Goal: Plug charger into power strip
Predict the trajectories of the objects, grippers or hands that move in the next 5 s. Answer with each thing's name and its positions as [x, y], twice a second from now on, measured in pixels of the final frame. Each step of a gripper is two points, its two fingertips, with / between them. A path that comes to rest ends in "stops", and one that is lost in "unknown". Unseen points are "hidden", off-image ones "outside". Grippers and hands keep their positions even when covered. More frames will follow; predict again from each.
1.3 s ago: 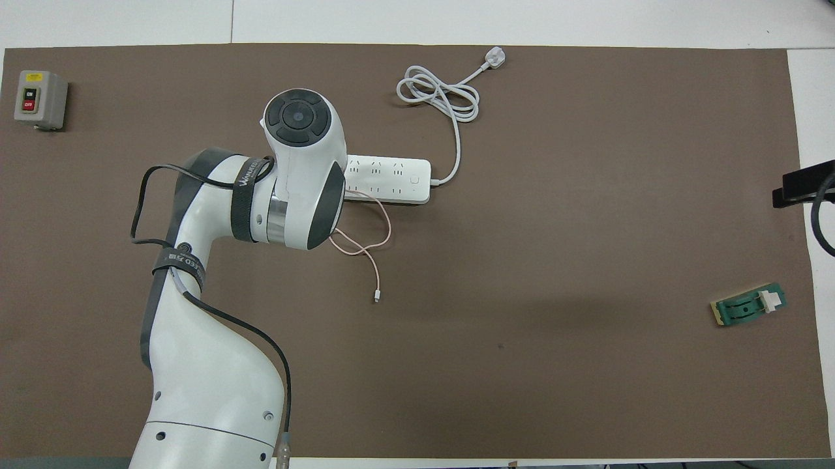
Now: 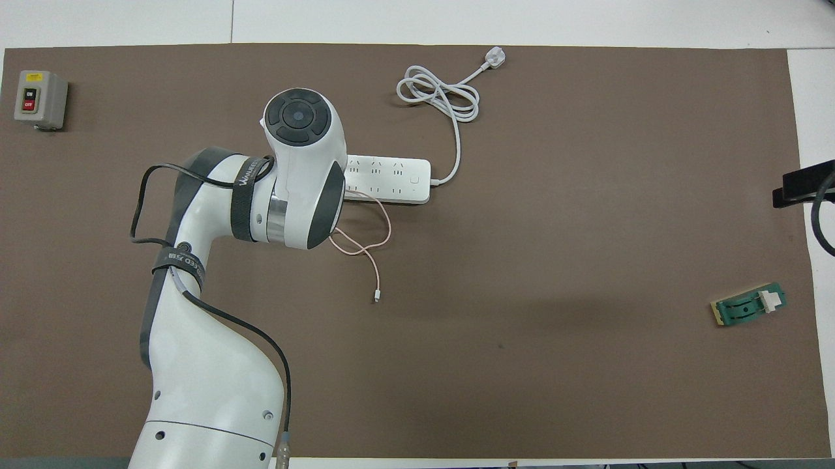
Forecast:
robot's left gripper: [331, 159]/[326, 204] [301, 134]/[285, 183] [205, 119]/[159, 162] [175, 124]/[114, 144] [149, 127]/[84, 135] [126, 153]/[60, 160] outside outside outside [52, 150]/outside [70, 171]/[0, 186]

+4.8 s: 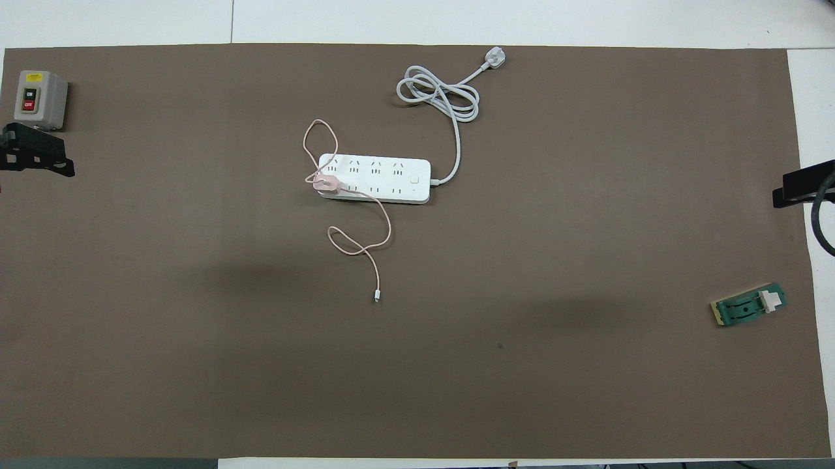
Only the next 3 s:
robot's left gripper: [64, 169]/outside [80, 176]/[9, 190] [91, 185]/[21, 194] [101, 186]/[32, 192] [92, 186]/[21, 193] stops

